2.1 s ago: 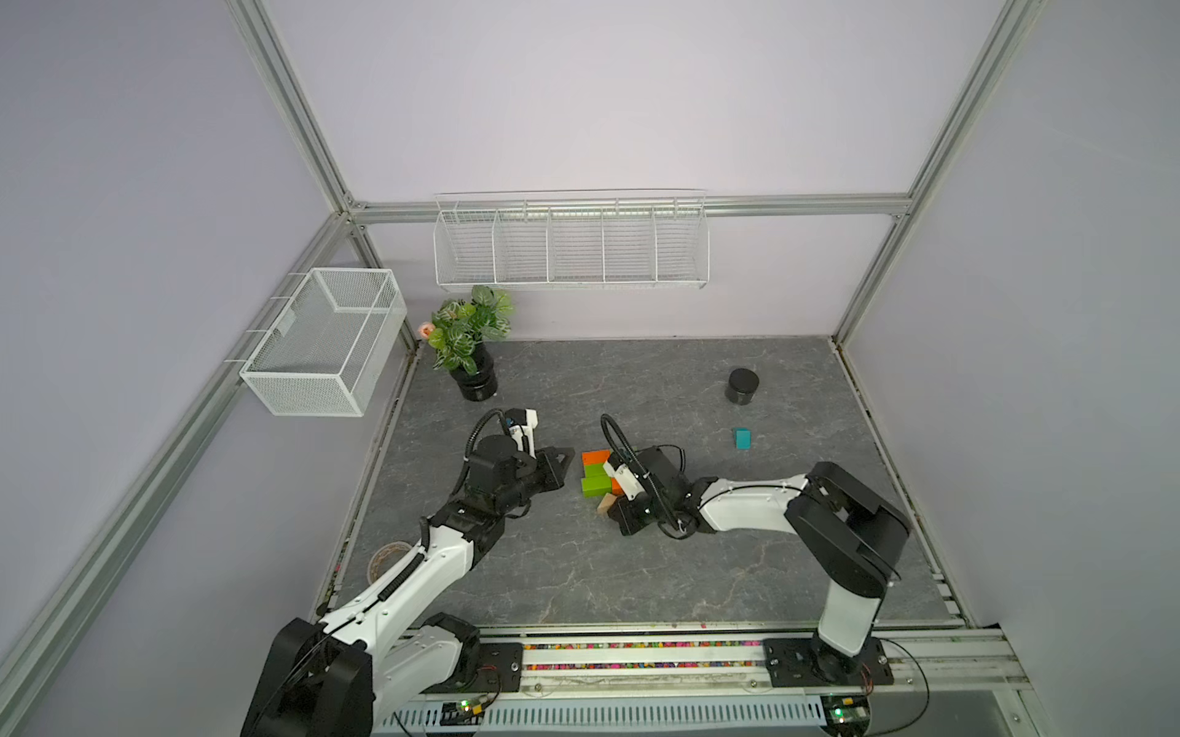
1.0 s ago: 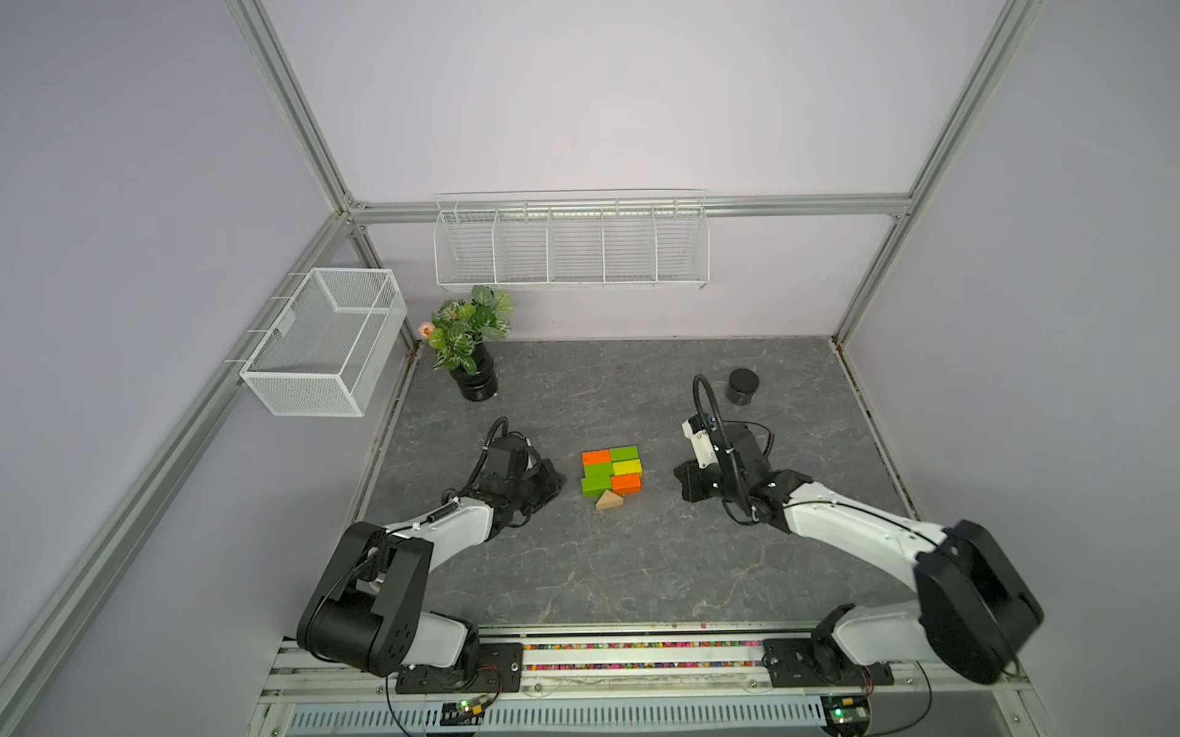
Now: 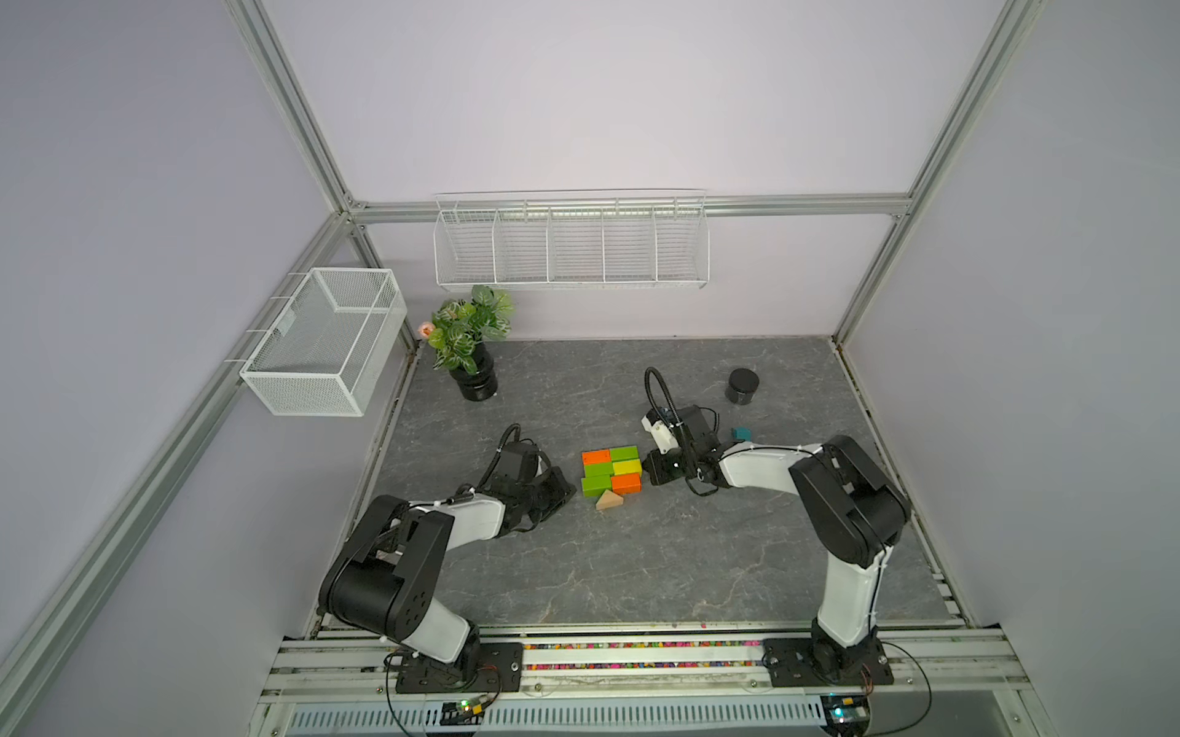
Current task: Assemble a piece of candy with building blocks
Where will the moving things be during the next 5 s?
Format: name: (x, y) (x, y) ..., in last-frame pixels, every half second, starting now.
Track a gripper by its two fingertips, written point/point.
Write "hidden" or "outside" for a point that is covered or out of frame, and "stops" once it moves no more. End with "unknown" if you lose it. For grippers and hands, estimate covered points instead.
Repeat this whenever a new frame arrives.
teal triangular block: (743, 439) (743, 439) (743, 439) hidden hidden hidden (743, 439) (726, 412) (683, 347) (651, 355) (638, 363)
robot's left gripper: (574, 491)/(574, 490) (581, 490)/(582, 489) (582, 488)/(584, 487) (557, 475)/(558, 474) (554, 482)/(555, 481) (555, 483)/(556, 482) (556, 483)/(557, 482) (549, 465)/(550, 464) (562, 394)/(567, 389) (600, 362)/(599, 358) (622, 367)/(621, 363)
robot's right gripper: (643, 467)/(644, 466) (638, 467)/(640, 467) (638, 468)/(640, 467) (680, 438)/(695, 435) (725, 436)/(746, 433) (729, 436)/(751, 433) (733, 436)/(749, 435) (729, 434)/(742, 434) (683, 345)/(686, 346) (653, 356)/(651, 355) (641, 363)/(638, 363)

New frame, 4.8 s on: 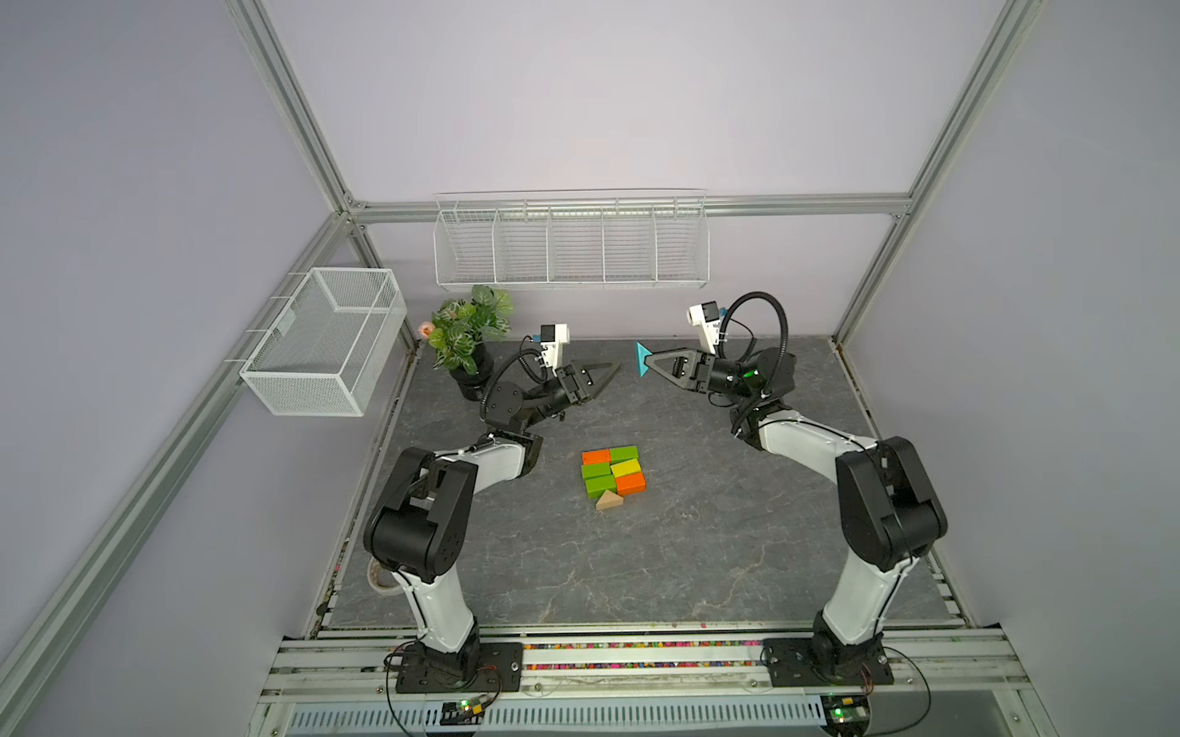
teal triangular block: (642, 359) (634, 367) (630, 372) (629, 368) (629, 367) (634, 364) (617, 354) (593, 383) (600, 401) (602, 423) (606, 436)
robot's left gripper: (622, 366)/(620, 363) (627, 368)/(626, 366) (630, 370)/(629, 367) (630, 365)/(629, 363) (630, 364)/(630, 362) (635, 361)/(637, 359) (607, 341)/(612, 341) (593, 375)/(600, 375) (606, 388)/(612, 393) (606, 417)/(611, 421) (614, 431)/(619, 435)
robot's right gripper: (645, 359)/(642, 358) (635, 369)/(633, 369) (632, 372)/(630, 372) (631, 368)/(629, 368) (629, 368)/(628, 368) (626, 372)/(624, 373) (643, 392)/(642, 393) (667, 408)/(672, 404) (668, 416)/(674, 414) (668, 424)/(675, 422) (669, 427)/(675, 425)

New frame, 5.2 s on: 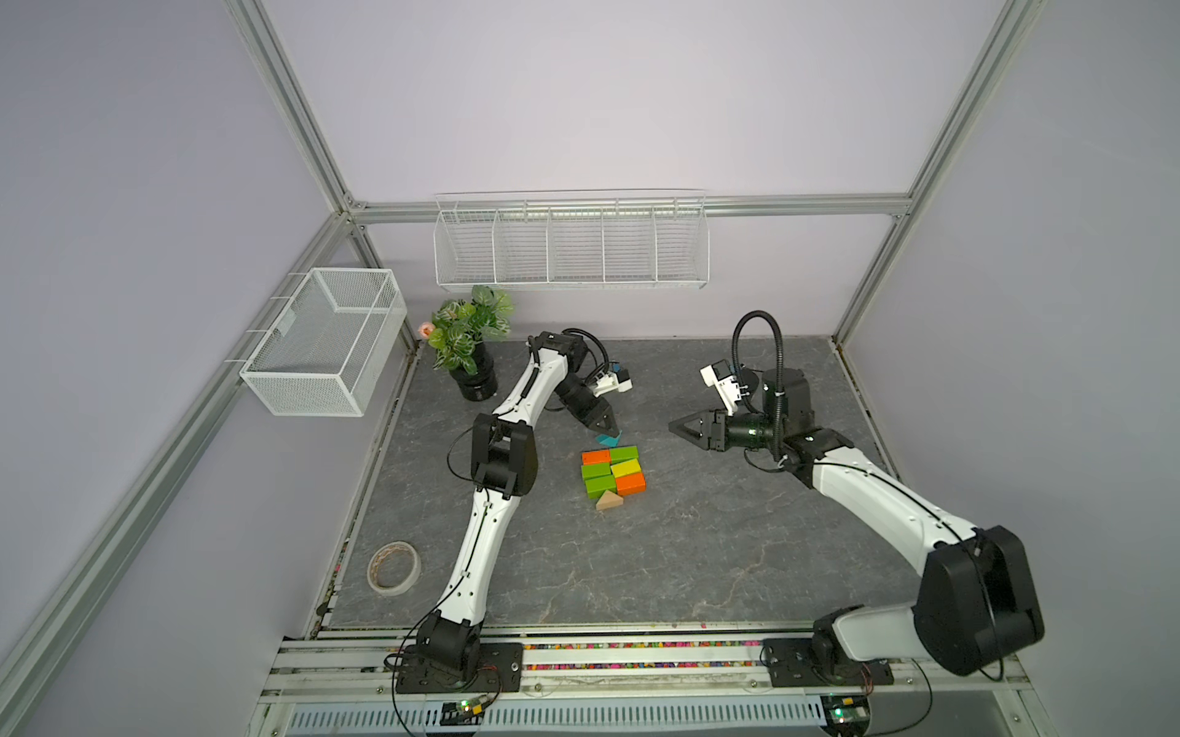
robot's left gripper: (614, 431)/(619, 435) (612, 431)/(617, 435) (608, 429)/(616, 434) (595, 415)/(618, 426) (542, 325)/(577, 329) (491, 347)/(515, 334) (504, 379)/(523, 365) (509, 387)/(527, 373) (516, 392)/(533, 378) stops
robot's right gripper: (669, 427)/(675, 425) (666, 429)/(672, 428) (663, 432)/(669, 431) (661, 435)/(667, 433) (656, 391)/(666, 384) (622, 421)/(628, 414) (608, 441)/(614, 432) (608, 435)/(616, 424) (600, 435)/(609, 422) (600, 438)/(604, 433) (610, 421)/(614, 417)

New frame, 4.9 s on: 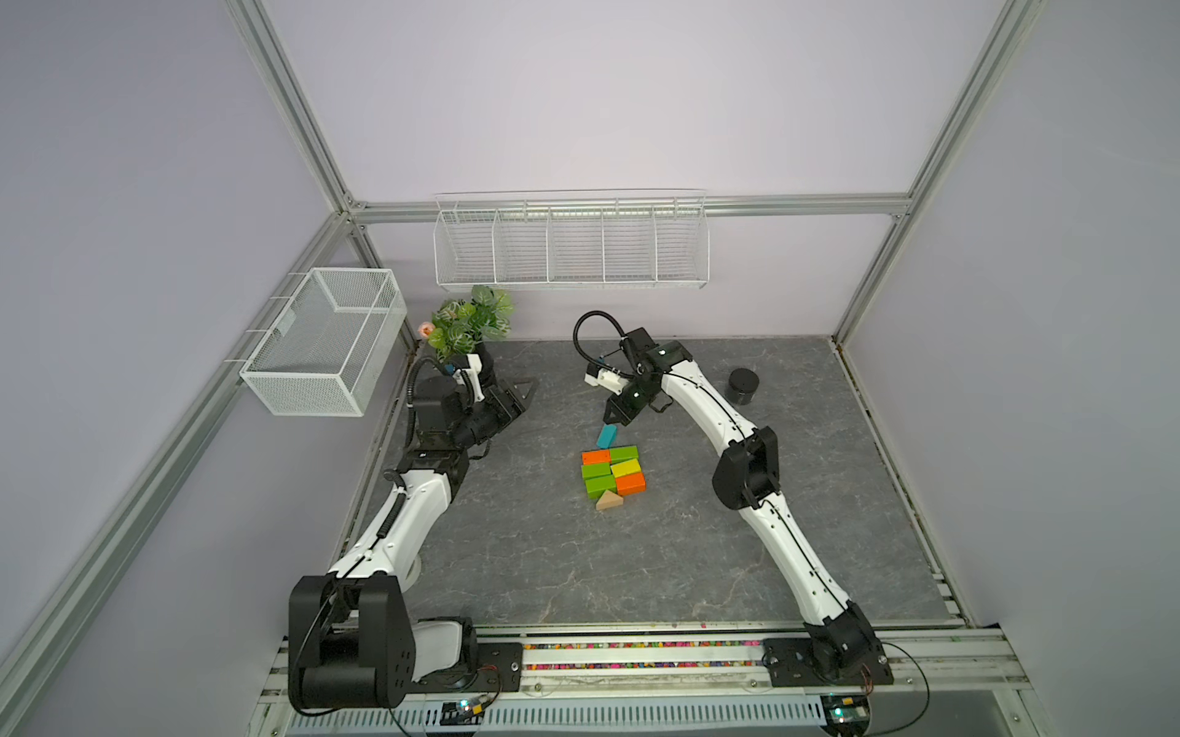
teal triangular block: (608, 435) (608, 435) (608, 436) (608, 437) (608, 436) (608, 435) (614, 429) (614, 427) hidden hidden (637, 435)
robot's right gripper: (607, 421)/(608, 420) (611, 423)/(617, 419) (613, 428)/(615, 427) (619, 433)/(620, 433) (614, 427)/(623, 427) (597, 437)/(606, 430) (607, 433)/(617, 424) (608, 429)/(618, 422) (617, 426)/(624, 420) (621, 423)/(626, 419) (646, 418)/(647, 418)

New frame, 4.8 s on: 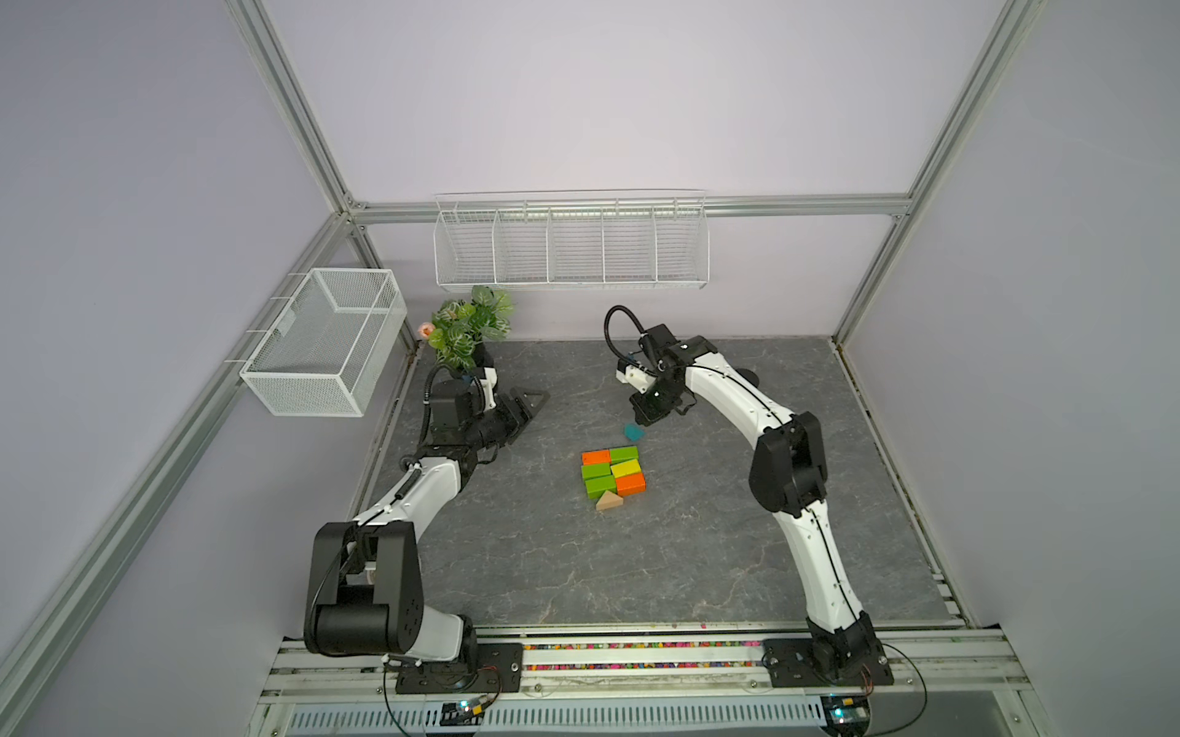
teal triangular block: (632, 433) (643, 438) (643, 439) (643, 439) (643, 439) (643, 439) (643, 439) (639, 436) (628, 429) (613, 429) (600, 431)
robot's left gripper: (534, 413)/(548, 395) (574, 398)/(593, 388) (632, 396)/(650, 404) (647, 415)/(665, 424) (642, 426)/(659, 436) (642, 431)/(658, 440) (643, 433)/(655, 441) (640, 428)/(650, 432) (622, 420)/(631, 418) (602, 425)/(612, 424) (590, 426)/(607, 427)
robot's right gripper: (638, 422)/(639, 421) (656, 428)/(666, 424) (733, 409)/(754, 409) (729, 414)/(747, 415) (726, 418)/(742, 418) (724, 419)/(740, 420) (722, 422)/(738, 423) (720, 423)/(736, 424) (718, 426)/(734, 427) (714, 430)/(730, 431) (706, 433)/(722, 434)

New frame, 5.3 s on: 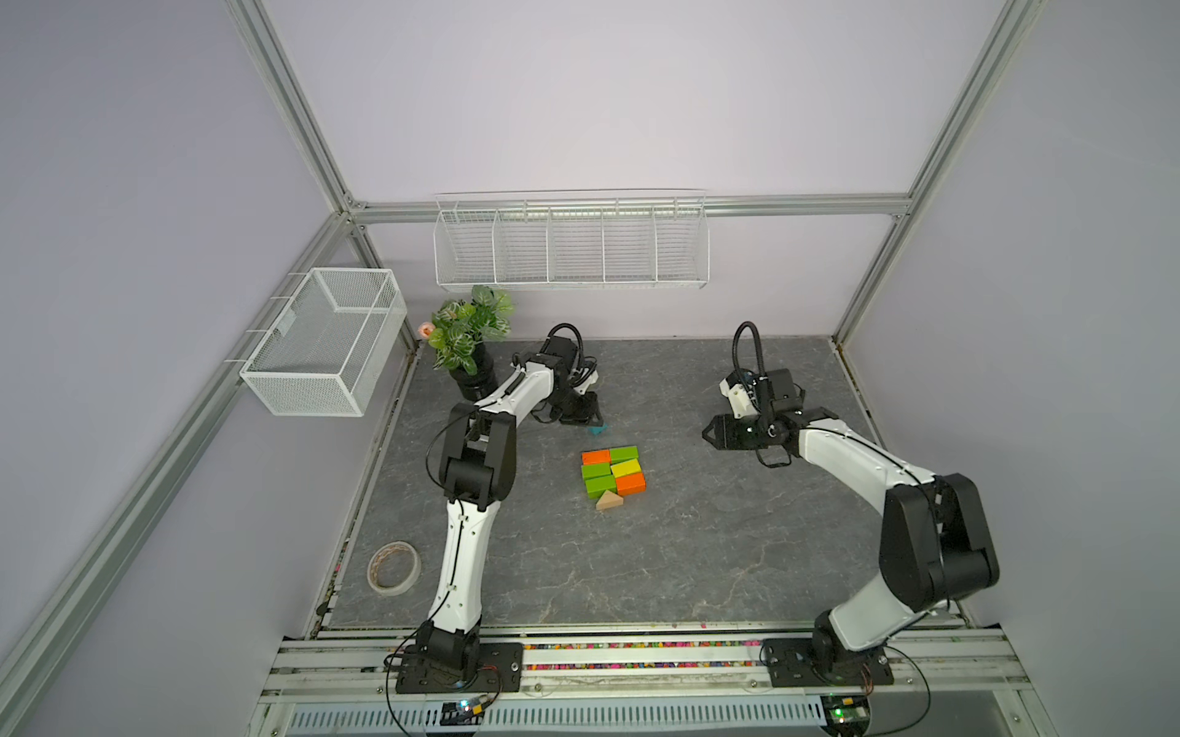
teal triangular block: (596, 431) (599, 431) (620, 424) (635, 406) (637, 389) (634, 396) (634, 402) (633, 403) (631, 405) (620, 422) (603, 429)
robot's left gripper: (590, 424)/(602, 425) (594, 424)/(605, 424) (621, 420)/(629, 416) (634, 408)/(637, 401) (636, 390)/(637, 384) (635, 401)/(635, 395) (635, 404)/(635, 397) (636, 406)/(636, 399) (624, 403)/(625, 393) (583, 386)/(600, 371) (581, 395)/(599, 379)
robot's right gripper: (702, 435)/(718, 435) (696, 439)/(712, 439) (691, 440)/(707, 439) (652, 401)/(654, 408) (643, 392)/(643, 396) (638, 396)/(640, 401) (636, 388)/(638, 391) (635, 388)/(636, 390) (632, 391)/(633, 393) (621, 407)/(623, 409) (599, 415)/(603, 417)

